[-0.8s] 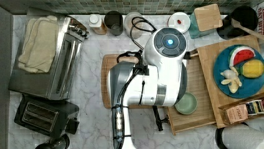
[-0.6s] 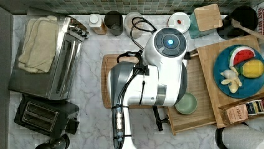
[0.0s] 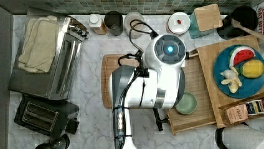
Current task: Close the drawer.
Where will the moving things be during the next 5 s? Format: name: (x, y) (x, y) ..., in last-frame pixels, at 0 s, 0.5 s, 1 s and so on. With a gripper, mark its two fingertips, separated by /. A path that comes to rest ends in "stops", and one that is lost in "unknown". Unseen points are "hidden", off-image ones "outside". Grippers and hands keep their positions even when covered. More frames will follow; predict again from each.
wooden drawer with black handle: (184, 93) (184, 93) (184, 93) (184, 93) (184, 93) (185, 93) (187, 93) (192, 91) (200, 89) (208, 87) (215, 85)
small green bowl: (186, 103) (186, 103) (186, 103) (186, 103) (186, 103) (187, 103) (188, 102) (194, 101) (202, 99) hidden hidden
gripper: (149, 68)/(146, 66) (146, 83)/(142, 82) (137, 88)/(134, 89) (137, 101)/(134, 103) (143, 100)/(140, 101) (150, 103)/(147, 104) (152, 105)/(149, 107) (157, 101)/(154, 102) (166, 97)/(163, 98) (180, 91)/(177, 92) (190, 89)/(187, 90)

